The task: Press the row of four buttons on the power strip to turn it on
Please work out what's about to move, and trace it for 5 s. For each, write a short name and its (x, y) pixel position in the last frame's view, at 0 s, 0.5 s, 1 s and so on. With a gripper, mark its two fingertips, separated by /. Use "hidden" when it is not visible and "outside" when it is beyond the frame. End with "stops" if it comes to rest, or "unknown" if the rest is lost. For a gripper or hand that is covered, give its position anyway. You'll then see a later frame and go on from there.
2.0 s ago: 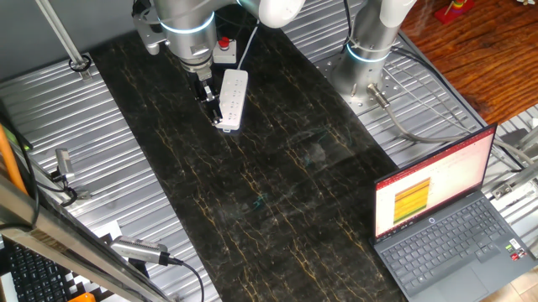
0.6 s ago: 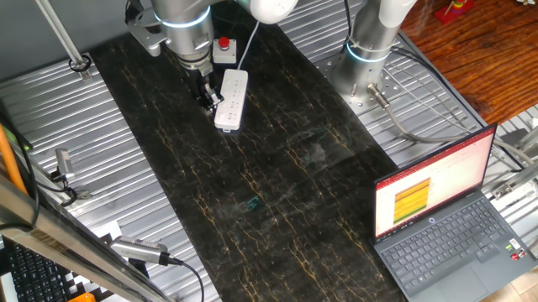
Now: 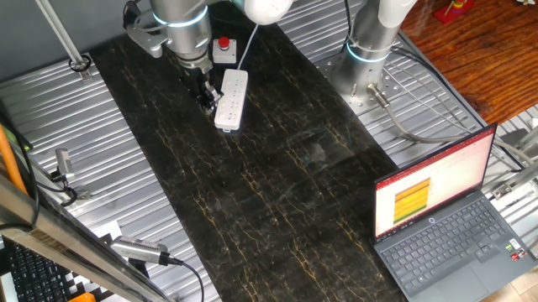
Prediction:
gripper: (207, 110)/(207, 109) (210, 97)/(199, 91) (219, 80)/(202, 74) (227, 80)/(210, 74) (225, 79)/(207, 74) (228, 79)/(204, 73) (225, 79)/(208, 73) (227, 74)/(208, 69) (228, 78)/(207, 71) stops

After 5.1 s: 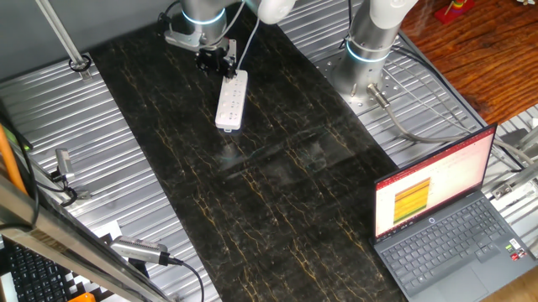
gripper: (227, 80)/(210, 75) (226, 80)/(209, 75) (227, 79)/(204, 72) (224, 89)/(201, 81) (225, 90)/(202, 83) (225, 92)/(202, 84) (224, 92)/(202, 84) (222, 91)/(204, 85) (224, 88)/(201, 81) stops

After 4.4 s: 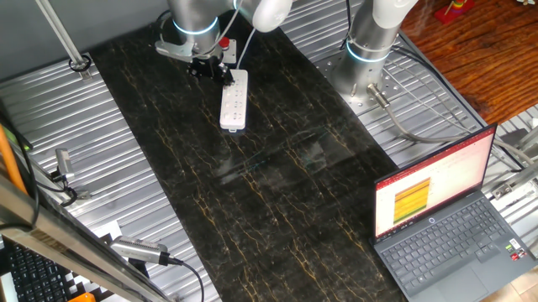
gripper: (224, 87)/(200, 81) (224, 88)/(200, 82) (225, 90)/(202, 84) (227, 90)/(204, 85) (227, 93)/(203, 87) (226, 91)/(202, 85) (223, 103)/(202, 97) (222, 102)/(204, 97) stops

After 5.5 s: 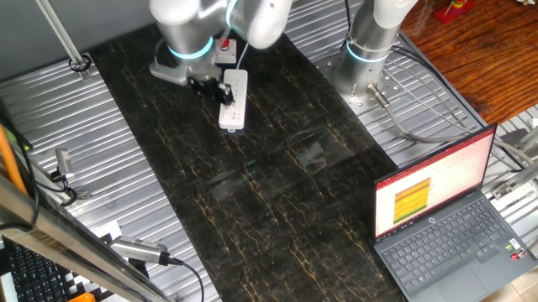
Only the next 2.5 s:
gripper: (225, 107)/(208, 102) (226, 111)/(208, 105) (224, 114)/(206, 107) (222, 115)/(205, 108) (224, 111)/(207, 104) (230, 100)/(222, 96)

